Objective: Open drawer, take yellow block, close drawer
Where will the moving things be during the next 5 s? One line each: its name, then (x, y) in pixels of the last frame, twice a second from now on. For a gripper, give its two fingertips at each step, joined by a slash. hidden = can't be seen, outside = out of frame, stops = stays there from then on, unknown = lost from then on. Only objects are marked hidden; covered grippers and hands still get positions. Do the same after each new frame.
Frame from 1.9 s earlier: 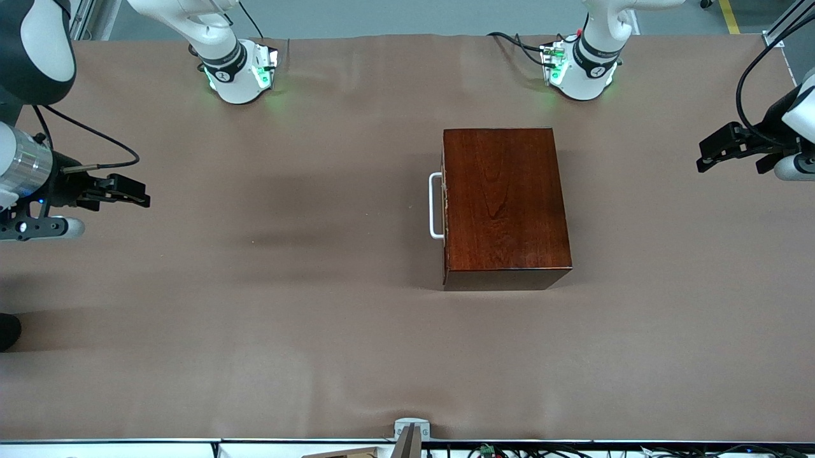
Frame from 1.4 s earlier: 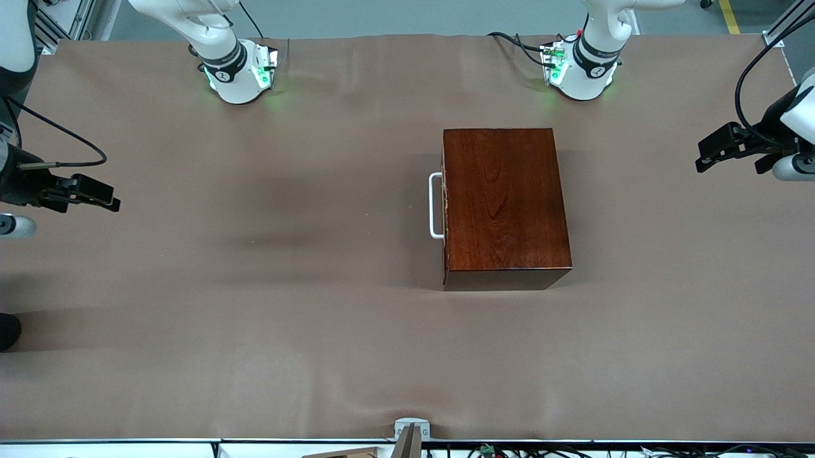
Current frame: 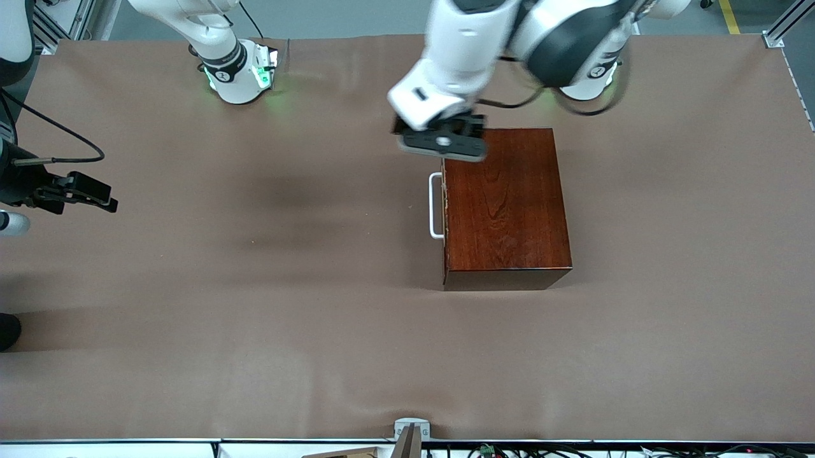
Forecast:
wooden drawer with white handle: (494, 207) (494, 207) (494, 207) (494, 207) (490, 207) (484, 207) (478, 207) (471, 207) (466, 207) (454, 207) (451, 207)
yellow block: hidden hidden hidden hidden hidden hidden (455, 217) (448, 218) (443, 218) (431, 218) (428, 218)
robot's left gripper: (409, 144)/(456, 151) (378, 172)/(417, 171) (392, 196)/(428, 193) (399, 203)/(434, 199) (397, 207)/(431, 204) (389, 211)/(424, 209) (380, 215)/(415, 213) (375, 212)/(410, 210) (369, 210)/(404, 209) (355, 206)/(391, 206) (352, 206)/(388, 206)

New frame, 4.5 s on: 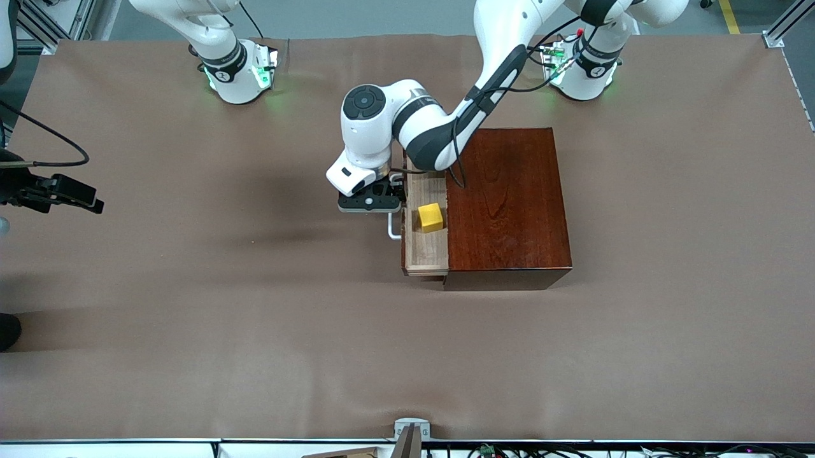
wooden drawer with white handle: (453, 207) (451, 207) (449, 207) (445, 207) (433, 207) stops
yellow block: (430, 218) (428, 218) (426, 218) (420, 218) (404, 218) stops
robot's left gripper: (355, 206)/(391, 206) (352, 206)/(388, 206) (352, 204)/(387, 206) (346, 204)/(382, 206) (333, 203)/(369, 205) (337, 210)/(374, 210) (363, 205)/(404, 201) (462, 189)/(509, 177) (616, 187)/(667, 178) (682, 185)/(733, 181) (688, 186)/(741, 186)
robot's right gripper: (51, 208)/(100, 208) (54, 208)/(102, 208) (54, 208)/(102, 208) (53, 208)/(102, 208) (56, 208)/(105, 208) (97, 210)/(146, 202) (128, 214)/(176, 195) (205, 224)/(245, 193) (277, 252)/(300, 210) (395, 239)/(401, 202) (415, 232)/(416, 197)

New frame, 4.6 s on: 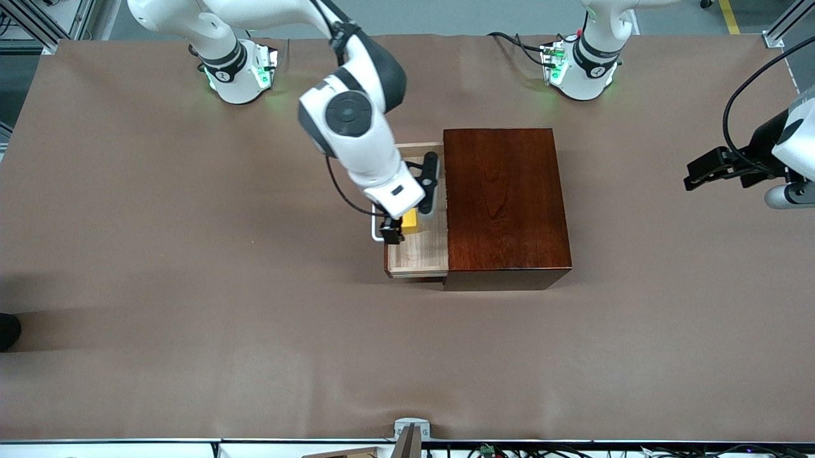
yellow block: (405, 220) (405, 220) (405, 220) (405, 221) (407, 224) (408, 217) (354, 234) (270, 254) (188, 263) (180, 256) (185, 264)
robot's left gripper: (688, 186)/(740, 183) (688, 186)/(741, 186) (686, 187)/(739, 186) (685, 187)/(738, 187) (684, 187)/(737, 187) (684, 188)/(737, 187) (664, 186)/(717, 187) (542, 149)/(591, 164) (419, 118)/(451, 150) (360, 147)/(372, 184) (364, 187)/(368, 221)
robot's right gripper: (400, 238)/(405, 201) (415, 233)/(417, 198) (412, 238)/(413, 204) (407, 239)/(408, 205) (409, 234)/(408, 214) (417, 228)/(417, 207) (362, 237)/(371, 215) (232, 274)/(251, 255) (174, 266)/(197, 259) (172, 253)/(193, 254) (179, 262)/(198, 264)

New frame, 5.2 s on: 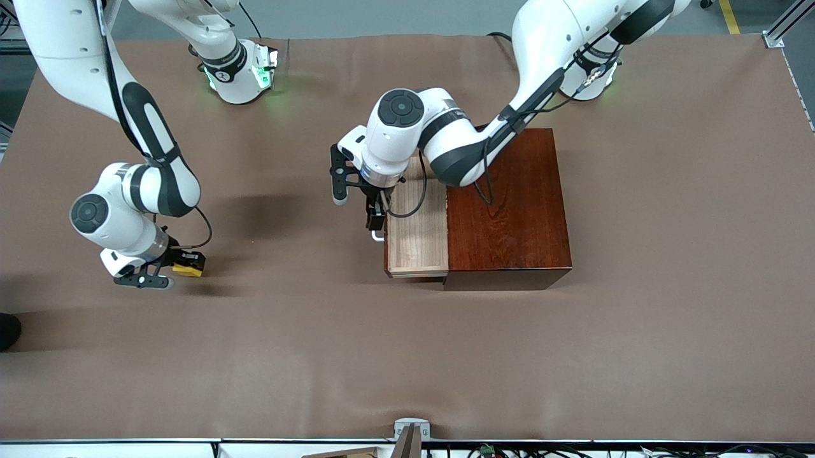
wooden drawer with white handle: (437, 207) (437, 207) (444, 207) (463, 207) (475, 207) (485, 207) (494, 207) stops
robot's left gripper: (366, 192)/(369, 226) (374, 196)/(378, 229) (381, 193)/(385, 227) (401, 189)/(404, 223) (424, 185)/(430, 219) (435, 184)/(441, 219) (431, 192)/(442, 226) (476, 216)/(509, 248) (630, 230)/(685, 252) (678, 194)/(737, 204) (685, 175)/(740, 177)
robot's right gripper: (181, 265)/(200, 267) (185, 267)/(207, 269) (170, 264)/(203, 266) (155, 257)/(190, 258) (129, 234)/(168, 234) (88, 210)/(133, 209) (67, 189)/(116, 187) (57, 161)/(108, 159) (53, 155)/(105, 155) stops

